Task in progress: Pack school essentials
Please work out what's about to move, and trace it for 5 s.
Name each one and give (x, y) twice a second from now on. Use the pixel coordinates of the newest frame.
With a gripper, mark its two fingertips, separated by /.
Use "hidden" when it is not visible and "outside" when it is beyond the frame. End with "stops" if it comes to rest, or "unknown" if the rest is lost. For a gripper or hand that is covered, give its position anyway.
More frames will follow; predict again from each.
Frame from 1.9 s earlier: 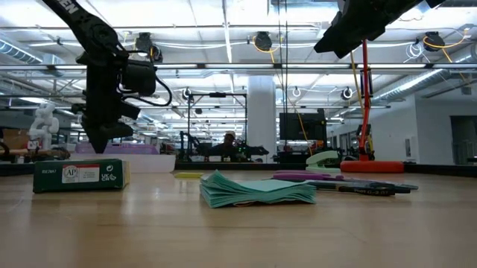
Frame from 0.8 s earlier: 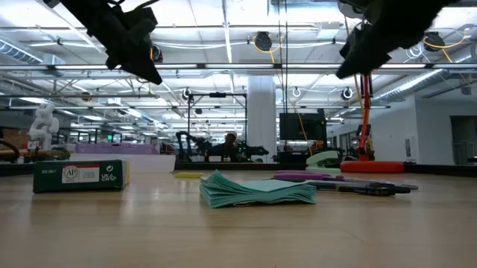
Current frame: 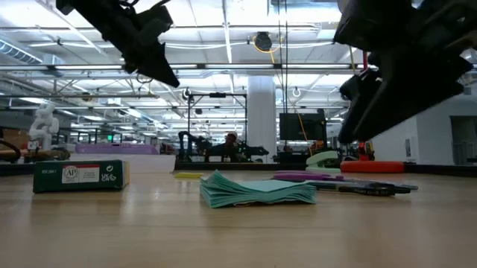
black pen: (344, 189) (344, 189) (337, 188) (323, 186) (311, 178) (294, 142) (272, 89) (271, 77) (275, 82) (272, 94) (254, 139)
teal sticky note stack: (257, 192) (257, 192) (257, 192) (250, 195) (244, 197) stops
robot's left gripper: (179, 85)/(179, 85) (180, 85)/(181, 84) (182, 84)/(182, 83) (182, 83)/(182, 83) (183, 83)/(183, 82) (191, 67)/(191, 65) (198, 55)/(201, 46) (207, 47)/(209, 36) (247, 79)/(255, 73) (255, 92)/(261, 88) (257, 91)/(257, 91)
robot's right gripper: (360, 130)/(347, 134) (370, 170)/(344, 167) (369, 185)/(352, 181) (354, 185)/(351, 184) (348, 177)/(345, 176) (336, 149)/(333, 149) (304, 96)/(302, 95) (296, 83)/(294, 79) (300, 88)/(298, 84) (299, 86)/(297, 83) (298, 85)/(295, 80)

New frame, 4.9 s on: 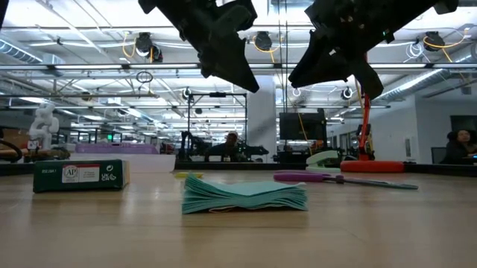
black pen: (257, 132) (239, 164) (231, 177) (230, 177) (230, 177) (230, 177) (239, 176) (243, 176) (248, 176) (253, 176) (255, 176)
robot's left gripper: (257, 90)/(258, 90) (252, 98)/(253, 97) (235, 148)/(226, 157) (241, 147)/(222, 158) (242, 174)/(222, 183) (228, 188)/(224, 190) (228, 188)/(225, 189) (232, 178)/(229, 179) (235, 165)/(233, 166) (250, 158)/(244, 161) (253, 171)/(241, 178)
robot's right gripper: (298, 85)/(296, 81) (301, 80)/(296, 72) (312, 81)/(306, 84) (339, 108)/(326, 106) (339, 83)/(327, 83) (340, 81)/(328, 81) (343, 85)/(330, 84) (343, 85)/(330, 84) (343, 85)/(329, 84) (339, 87)/(327, 85) (331, 89)/(321, 87)

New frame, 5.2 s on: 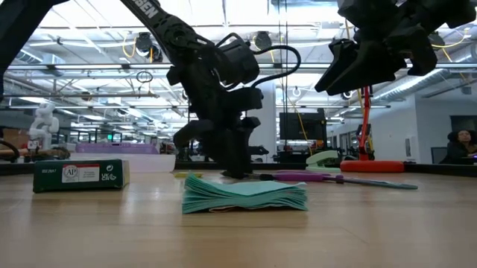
black pen: (256, 176) (249, 176) (245, 165) (240, 134) (235, 90) (232, 82) (230, 169) (229, 176) (230, 176) (231, 175) (226, 168)
robot's left gripper: (248, 179)/(240, 182) (246, 181)/(244, 181) (241, 173)/(240, 174) (247, 127)/(246, 127) (242, 61)/(242, 61) (233, 58)/(233, 57) (213, 81)/(213, 80) (219, 141)/(214, 144) (219, 175)/(209, 179) (215, 177)/(213, 178) (214, 176)/(213, 177)

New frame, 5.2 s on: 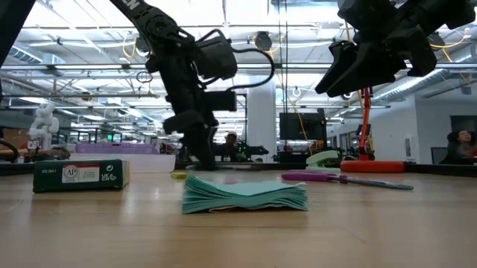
black pen: (222, 164) (211, 122) (182, 111) (148, 133) (130, 154) hidden hidden hidden hidden hidden hidden
robot's left gripper: (214, 170)/(212, 171) (205, 129)/(205, 129) (174, 102)/(175, 103) (135, 141)/(137, 143) (121, 152)/(122, 154) (118, 153)/(119, 155) (121, 147)/(123, 152) (164, 120)/(168, 123) (177, 110)/(182, 108) (200, 79)/(205, 74) (204, 74)/(209, 68)
robot's right gripper: (331, 91)/(321, 88) (331, 91)/(321, 89) (331, 91)/(321, 89) (331, 91)/(321, 89) (330, 90)/(321, 88) (330, 90)/(321, 88) (330, 90)/(321, 88) (329, 89)/(321, 89) (322, 82)/(319, 86) (340, 118)/(331, 115) (308, 158)/(305, 152)

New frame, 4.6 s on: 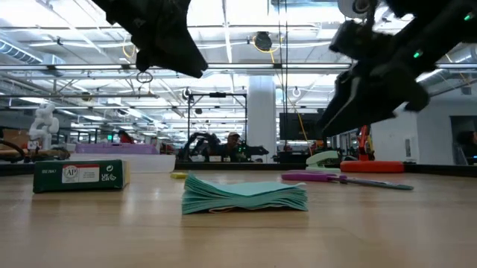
purple-handled scissors: (341, 179) (341, 179) (345, 179) (349, 179) (355, 177) (361, 171) (368, 165) (377, 158) (382, 120) (386, 81) (387, 69)
robot's left gripper: (203, 75)/(208, 69) (204, 74)/(208, 67) (204, 70)/(209, 63) (205, 69)/(209, 62) (205, 69)/(210, 62) (206, 68)/(210, 61) (208, 65)/(212, 58) (224, 72)/(227, 66) (252, 79)/(256, 74) (291, 54)/(297, 68) (312, 59)/(316, 73)
robot's right gripper: (329, 127)/(323, 122) (306, 164)/(302, 158) (297, 167)/(295, 162) (303, 175)/(301, 170) (310, 179)/(309, 179) (315, 176)/(314, 176) (319, 160)/(319, 160) (329, 154)/(328, 154) (335, 109)/(334, 110) (349, 36)/(346, 37) (349, 30)/(346, 32)

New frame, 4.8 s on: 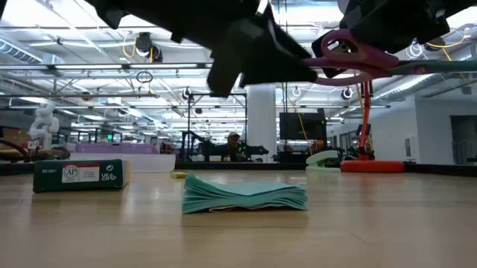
purple-handled scissors: (389, 66) (384, 72) (379, 78) (361, 83) (289, 87) (215, 97) (153, 115) (130, 124) (131, 127) (134, 136) (135, 143)
robot's left gripper: (310, 57)/(315, 75) (316, 64)/(317, 70) (316, 68)/(316, 71) (301, 90)/(301, 92) (249, 86)/(250, 88) (182, 82)/(183, 84) (131, 97)/(132, 98) (108, 104)/(109, 105) (113, 106)/(114, 107) (119, 117)/(119, 120) (118, 128)/(118, 131)
robot's right gripper: (350, 33)/(347, 34) (352, 27)/(350, 29) (345, 13)/(324, 32) (353, 8)/(331, 32) (382, 16)/(362, 35) (369, 38)/(353, 44) (354, 52)/(345, 51) (350, 46)/(342, 46) stops

